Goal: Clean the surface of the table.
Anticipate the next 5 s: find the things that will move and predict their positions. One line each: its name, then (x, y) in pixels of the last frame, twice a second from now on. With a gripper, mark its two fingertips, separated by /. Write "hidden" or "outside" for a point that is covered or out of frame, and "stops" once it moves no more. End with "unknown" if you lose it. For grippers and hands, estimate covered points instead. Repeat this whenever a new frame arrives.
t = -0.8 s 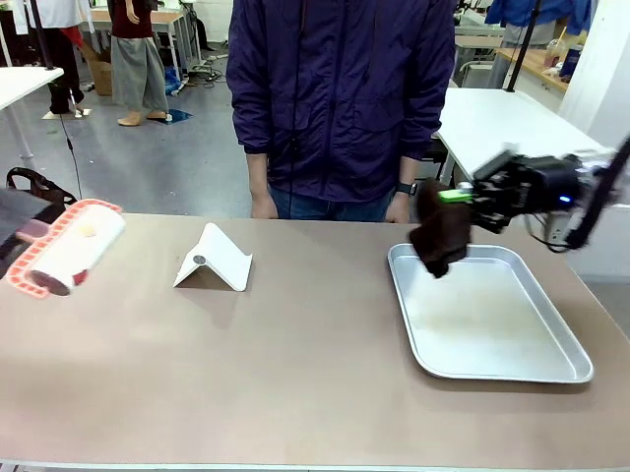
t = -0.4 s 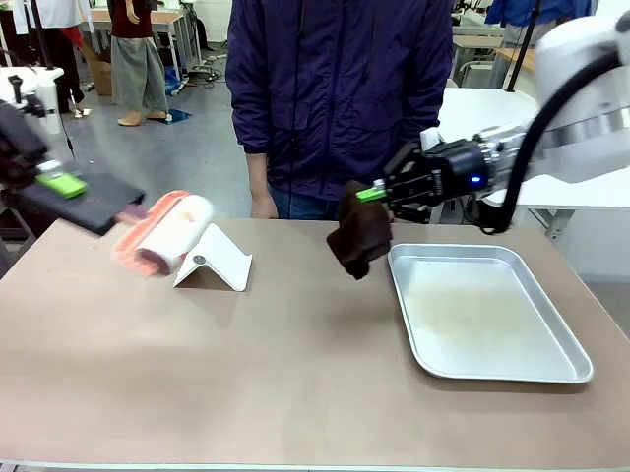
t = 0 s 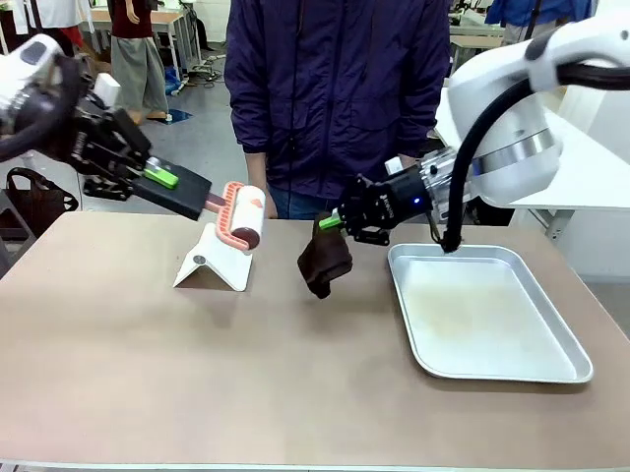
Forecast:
pink lint roller with black handle: (205, 203) (230, 226) (229, 241) (227, 245) stops
dark brown cloth: (325, 257) (339, 293) (348, 301) (348, 301) (348, 301) (348, 301) (348, 301) (348, 301) (348, 301) (349, 302) (354, 307)
robot's left gripper: (177, 186)/(172, 196) (214, 207)/(207, 215) (208, 225)/(200, 231) (209, 223)/(200, 229) (212, 220)/(203, 225) (212, 221)/(202, 225) (212, 221)/(203, 225) (213, 221)/(204, 224) (213, 220)/(204, 224) (221, 211)/(185, 226) (206, 210)/(172, 223)
robot's right gripper: (323, 234)/(321, 228) (337, 275)/(334, 270) (356, 280)/(353, 276) (356, 281)/(352, 277) (356, 281)/(352, 277) (356, 282)/(352, 277) (356, 282)/(352, 277) (356, 282)/(352, 277) (356, 282)/(352, 277) (370, 292)/(345, 263) (371, 298)/(344, 267)

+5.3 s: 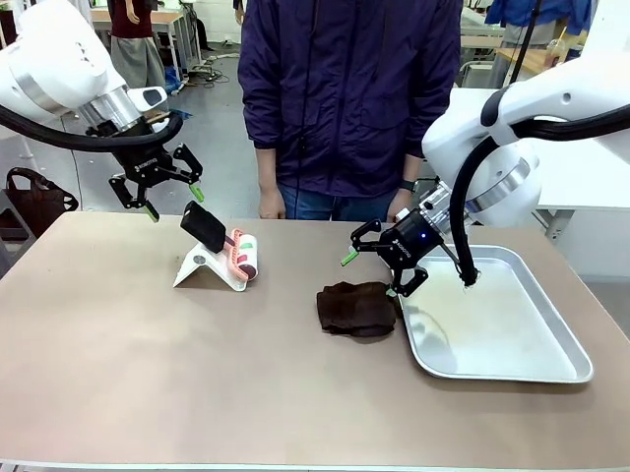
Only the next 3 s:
robot's left gripper: (200, 200)/(159, 218) (189, 199)/(148, 220) (173, 207)/(134, 231) (137, 250)/(112, 279) (131, 254)/(118, 290) stops
robot's right gripper: (374, 298)/(344, 264) (379, 287)/(349, 253) (404, 272)/(376, 237) (458, 251)/(443, 203) (491, 250)/(485, 195) stops

